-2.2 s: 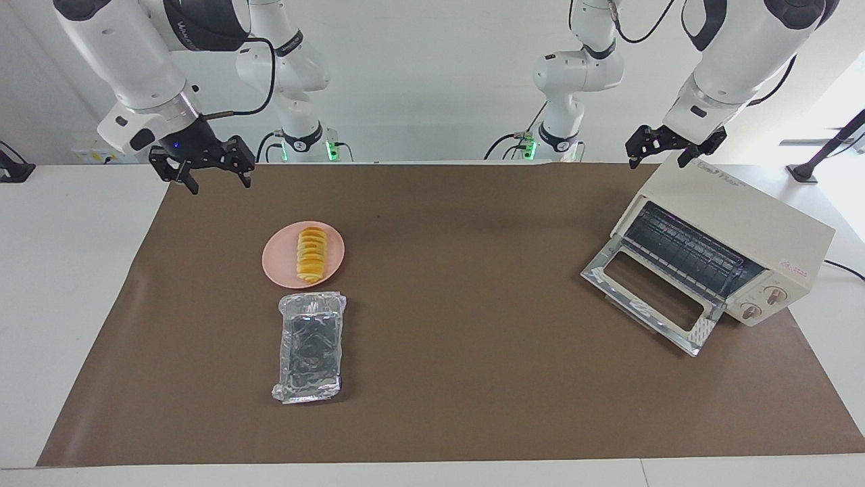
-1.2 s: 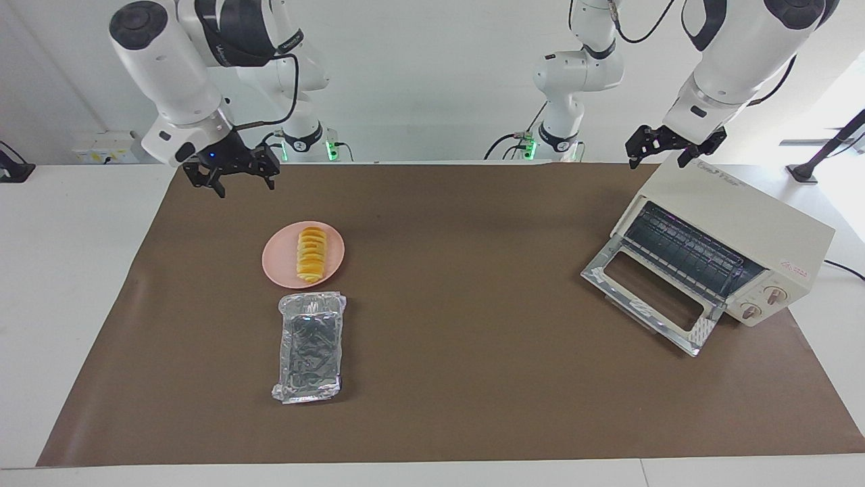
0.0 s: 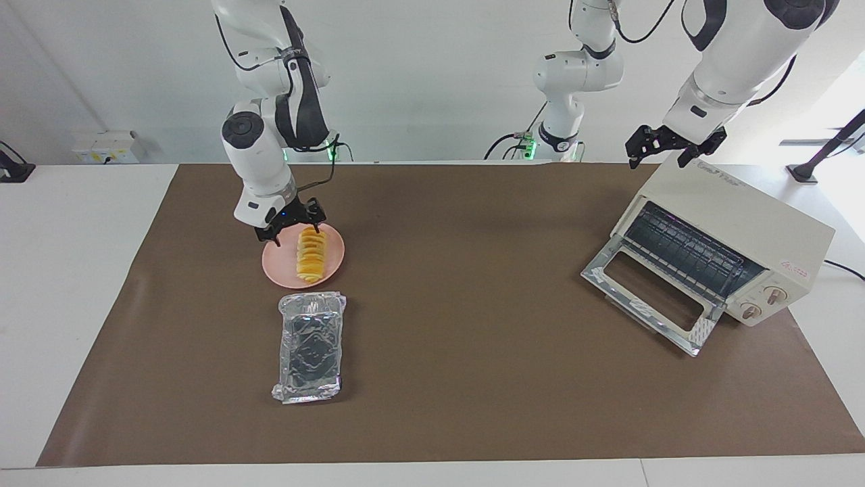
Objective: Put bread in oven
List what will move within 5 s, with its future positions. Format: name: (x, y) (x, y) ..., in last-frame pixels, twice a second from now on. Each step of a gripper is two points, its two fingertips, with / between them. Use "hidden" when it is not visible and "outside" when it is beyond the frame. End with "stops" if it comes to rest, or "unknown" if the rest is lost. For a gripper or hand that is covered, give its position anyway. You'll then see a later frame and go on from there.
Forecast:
yellow ridged bread: (311, 253) (311, 253) (311, 255) (307, 257) (295, 268) (297, 321) (311, 354) (316, 357) (318, 353) stops
robot's right gripper: (286, 255)/(320, 241) (297, 258)/(328, 245) (306, 258)/(319, 253) (304, 253)/(308, 252) (284, 270)/(289, 268) (296, 322)/(301, 320) (312, 354)/(316, 353) (303, 353)/(323, 346) (268, 351)/(307, 339) (261, 360)/(290, 351) (279, 355)/(280, 355)

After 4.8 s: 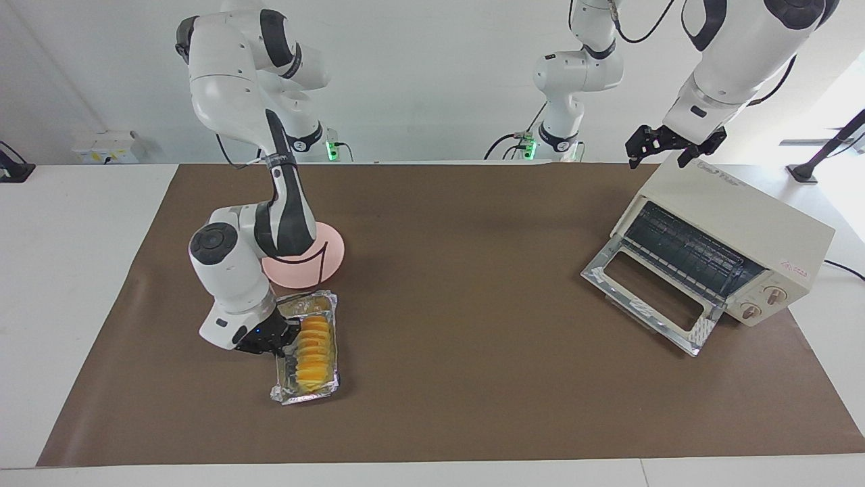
yellow ridged bread: (314, 352) (318, 346) (416, 288) (482, 279) (486, 291) (484, 291) (484, 291) (484, 291) (484, 291) (484, 291) (493, 294)
foil tray: (305, 348) (312, 342) (417, 281) (484, 271) (488, 285) (484, 285) (484, 285) (484, 285) (484, 285) (484, 285) (493, 289)
robot's left gripper: (635, 165)/(680, 163) (635, 165)/(680, 163) (635, 165)/(680, 163) (635, 165)/(680, 163) (632, 165)/(677, 163) (619, 169)/(664, 168) (577, 190)/(621, 191) (461, 253)/(500, 252) (436, 275)/(468, 272) (443, 285)/(461, 283) (453, 286)/(454, 286)
robot's right gripper: (276, 356)/(281, 355) (284, 341)/(285, 340) (377, 291)/(378, 291) (453, 285)/(454, 285) (456, 295)/(456, 295) (450, 290)/(461, 289) (390, 281)/(431, 278) (283, 273)/(329, 261) (215, 226)/(264, 215) (204, 194)/(254, 185) (195, 195)/(245, 186)

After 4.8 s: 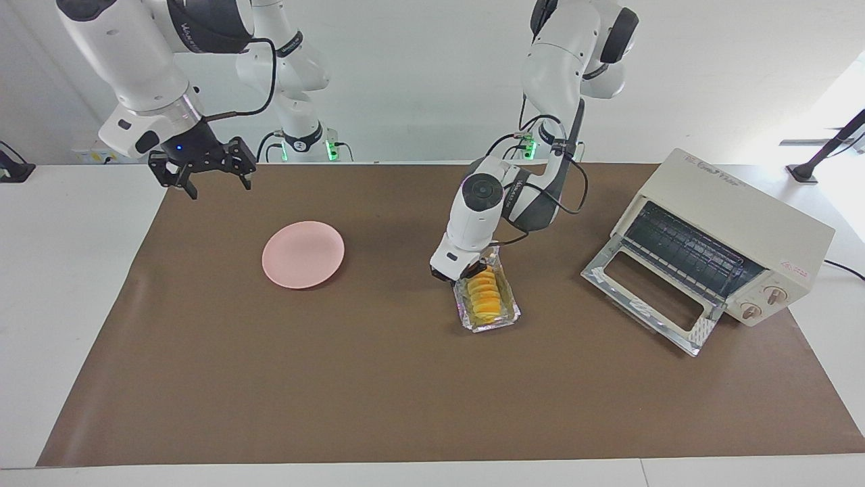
yellow ridged bread: (484, 292) (512, 298) (586, 300) (664, 285) (680, 272) (690, 262) (689, 262) (690, 256) stops
foil tray: (484, 287) (514, 293) (583, 292) (661, 280) (678, 268) (690, 256) stops
robot's left gripper: (453, 286)/(454, 286) (472, 288)/(473, 287) (586, 297)/(587, 296) (639, 293)/(639, 292) (667, 282)/(667, 281) (672, 273)/(672, 272) (667, 273)/(667, 272) (670, 266)/(671, 265) (665, 266)/(670, 260) (667, 278)/(692, 253) (678, 229)/(716, 213)

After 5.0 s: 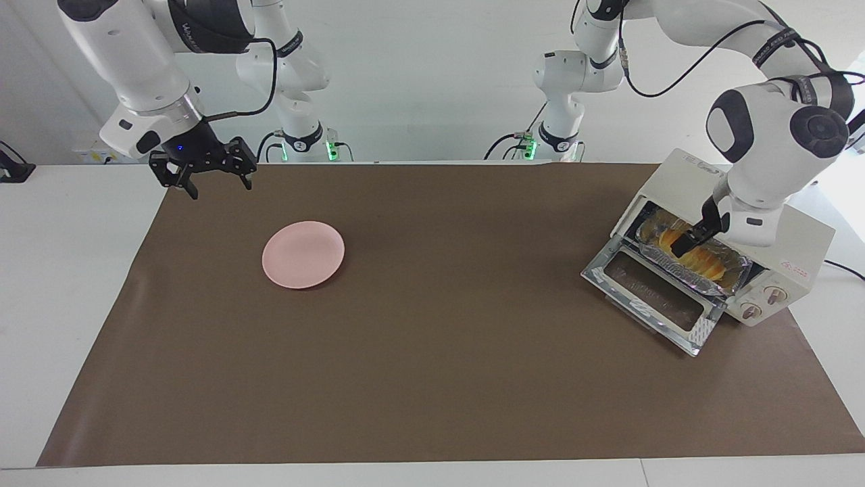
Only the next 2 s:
robot's left gripper: (678, 232)/(716, 215) (668, 190)/(711, 186) (656, 189)/(700, 187) (640, 187)/(686, 187) (647, 193)/(693, 193)

